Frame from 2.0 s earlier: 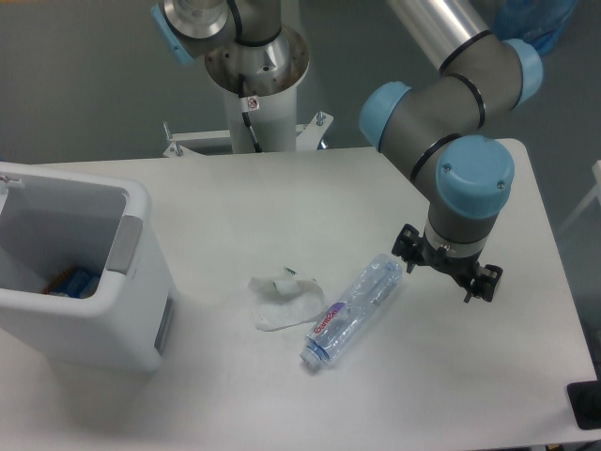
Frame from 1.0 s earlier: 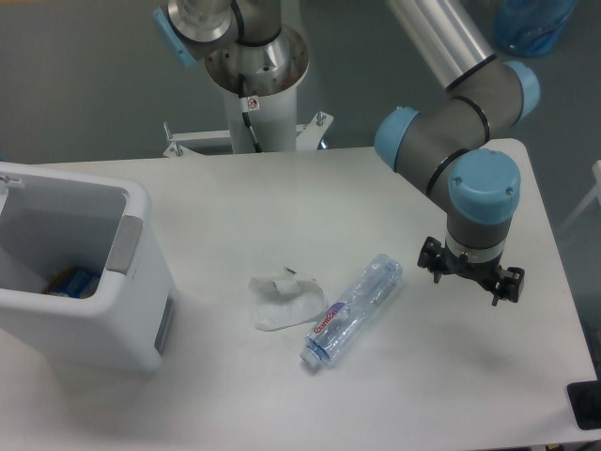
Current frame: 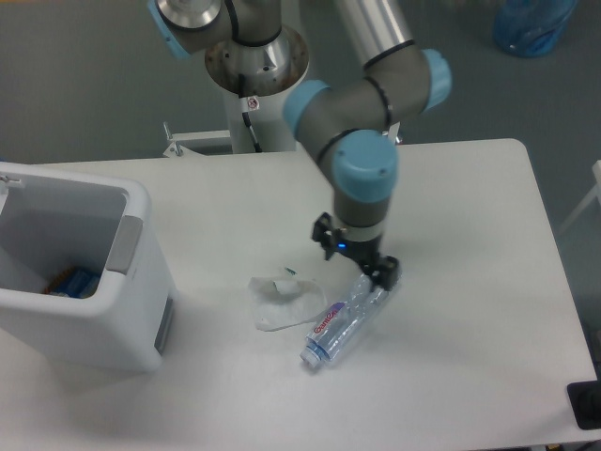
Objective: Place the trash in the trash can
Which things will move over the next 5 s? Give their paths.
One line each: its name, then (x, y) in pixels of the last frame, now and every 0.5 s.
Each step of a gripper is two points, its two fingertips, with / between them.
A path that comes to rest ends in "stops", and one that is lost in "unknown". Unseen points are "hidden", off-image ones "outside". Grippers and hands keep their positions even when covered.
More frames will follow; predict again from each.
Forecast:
crumpled white plastic wrapper: (286, 302) (286, 302) (286, 303) (292, 302) (279, 297) (236, 308) (178, 286) (135, 274) (106, 278) (86, 281) (85, 282)
gripper: (374, 289)/(332, 260) (306, 290)/(273, 256) (280, 295)/(267, 281) (275, 287)/(275, 287) (261, 275)/(261, 275) (225, 289)/(225, 289) (167, 266)/(167, 266) (72, 217)/(72, 217) (58, 223)/(8, 173) (108, 229)/(47, 177) (315, 285)/(252, 258)

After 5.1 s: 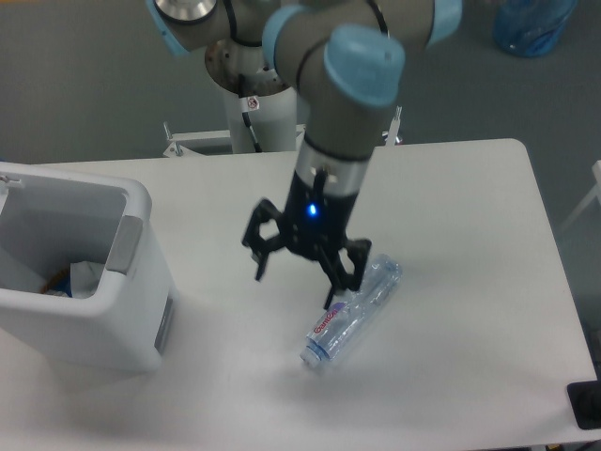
clear plastic water bottle: (353, 311) (353, 311) (353, 311) (354, 311) (355, 309) (346, 305) (329, 300) (277, 301) (228, 315) (145, 291) (61, 268)
gripper: (334, 301)/(272, 276) (338, 346)/(288, 319) (329, 356)/(288, 322) (316, 361)/(280, 328) (324, 367)/(291, 337) (308, 351)/(308, 351) (291, 348)/(291, 348) (250, 340)/(250, 340) (212, 365)/(212, 365) (82, 332)/(82, 332) outside

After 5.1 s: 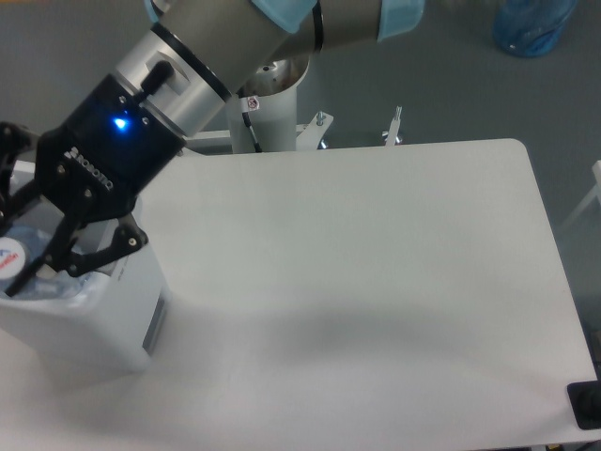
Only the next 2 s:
clear plastic water bottle: (42, 263) (29, 237) (39, 261) (39, 254) (39, 254)
gripper: outside outside (12, 265)/outside (127, 286)/(57, 227) (348, 308)/(277, 282)

